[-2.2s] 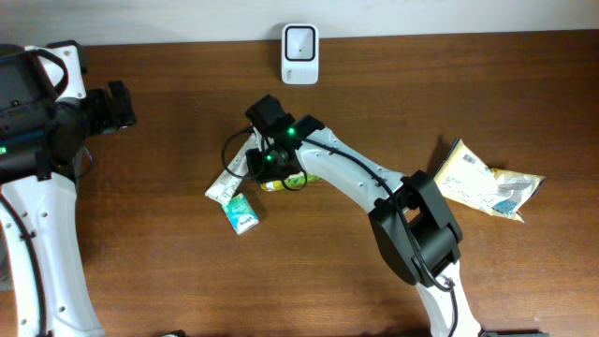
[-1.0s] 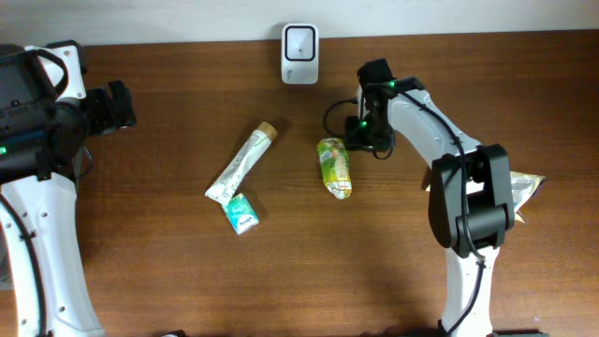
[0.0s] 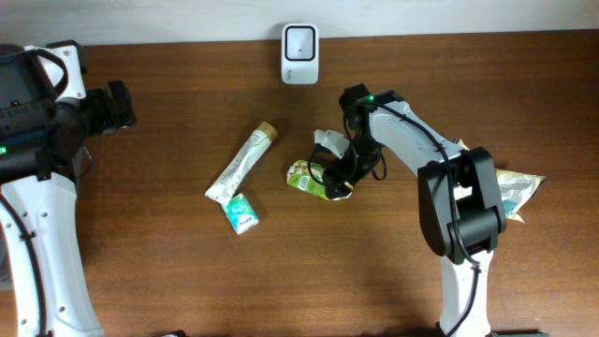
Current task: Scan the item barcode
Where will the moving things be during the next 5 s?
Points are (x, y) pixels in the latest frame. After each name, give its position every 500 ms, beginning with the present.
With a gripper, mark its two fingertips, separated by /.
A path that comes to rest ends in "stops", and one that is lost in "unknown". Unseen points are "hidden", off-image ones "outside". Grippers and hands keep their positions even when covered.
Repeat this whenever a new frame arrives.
green snack pouch: (319, 180) (300, 162) (296, 92) (333, 60) (324, 49) (315, 38) hidden hidden (440, 161) stops
right gripper: (332, 197)/(340, 182) (313, 180)/(320, 166) (303, 118)/(309, 109) (334, 88)/(339, 82) (326, 72)/(334, 66) (319, 55)/(329, 50) (327, 66)/(339, 58) (371, 116)/(387, 110) (426, 163)/(454, 167) (293, 179)/(303, 162) (247, 209)/(243, 188)

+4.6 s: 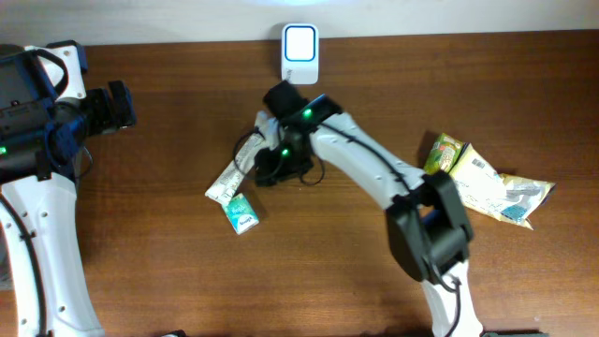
small teal tissue pack: (241, 213) (241, 213) (259, 154) (317, 99) (339, 73) hidden hidden hidden hidden (422, 150) (422, 150)
right gripper: (259, 183)/(264, 161) (243, 215)/(238, 195) (268, 160)/(272, 149) (324, 107)/(329, 100) (344, 84)/(348, 77) (323, 46)/(334, 40) (306, 36)/(321, 33) (329, 64)/(344, 64) (364, 100)/(382, 103) (400, 136)/(419, 141) (368, 159)/(383, 158)

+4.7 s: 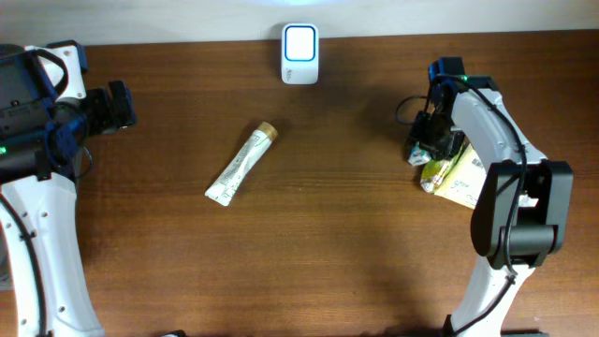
white tube with gold cap: (241, 165) (241, 165) (241, 165) (244, 168) (247, 169) (258, 158) (276, 137) (296, 111) (315, 86) (330, 64) (331, 83)
right gripper: (415, 150)/(434, 156) (337, 165)/(350, 158) (259, 179)/(265, 160) (239, 186)/(241, 162) (244, 180)/(249, 159) (254, 169)/(262, 154) (274, 158)/(281, 147) (293, 139)/(298, 130) (311, 119)/(316, 112) (324, 104)/(329, 98) (325, 119)/(330, 113)

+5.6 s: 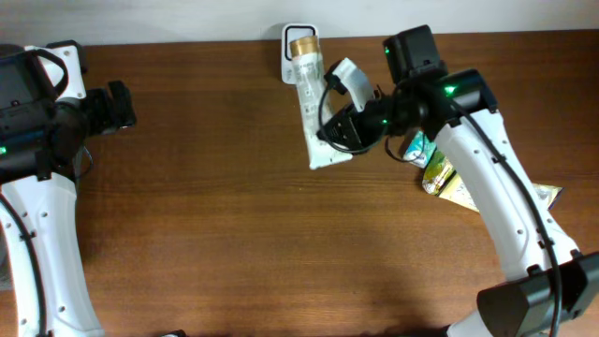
green snack pouch: (445, 165) (445, 165) (445, 165) (445, 165) (445, 165) (444, 165) (444, 166) (445, 167) (458, 172) (478, 174) (479, 174)
small teal tissue pack: (420, 149) (420, 149) (420, 149) (420, 149) (420, 149) (416, 148) (396, 144) (402, 146) (439, 160) (457, 163) (457, 163)
white tube with gold cap: (316, 104) (315, 83) (314, 62) (311, 55) (319, 99) (391, 121) (406, 125) (391, 120) (419, 150) (439, 153) (440, 153)
pale yellow snack bag: (499, 193) (499, 193) (499, 193) (499, 193) (499, 193) (499, 193) (499, 193) (501, 194) (511, 201) (528, 211) (528, 211)
right gripper: (317, 137)/(324, 128) (321, 112)/(330, 104) (324, 87)/(335, 79) (323, 76)/(336, 68) (324, 115)/(337, 107) (381, 135)/(400, 135) (394, 142)/(413, 143) (379, 137)/(399, 138) (405, 158)/(427, 160) (433, 145)/(460, 155) (489, 146)/(496, 193)

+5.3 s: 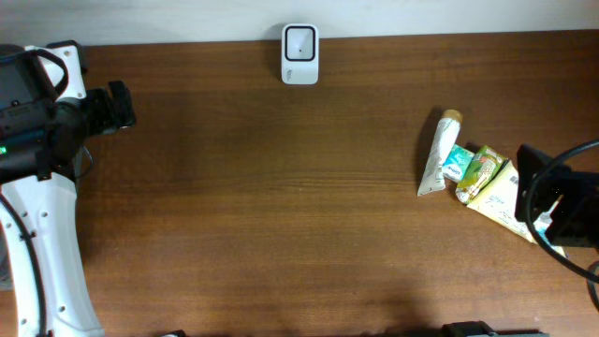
left gripper: (130, 123)/(123, 86) (130, 123)/(123, 86) (130, 123)/(123, 86) (130, 123)/(123, 86) (130, 123)/(123, 86) (132, 126)/(125, 90) (133, 150)/(146, 124) (128, 193)/(183, 188) (133, 212)/(190, 207) stops
right gripper: (522, 146)/(518, 215) (511, 124)/(592, 130) (463, 185)/(525, 189) (444, 191)/(501, 195) (432, 198)/(486, 202) stops

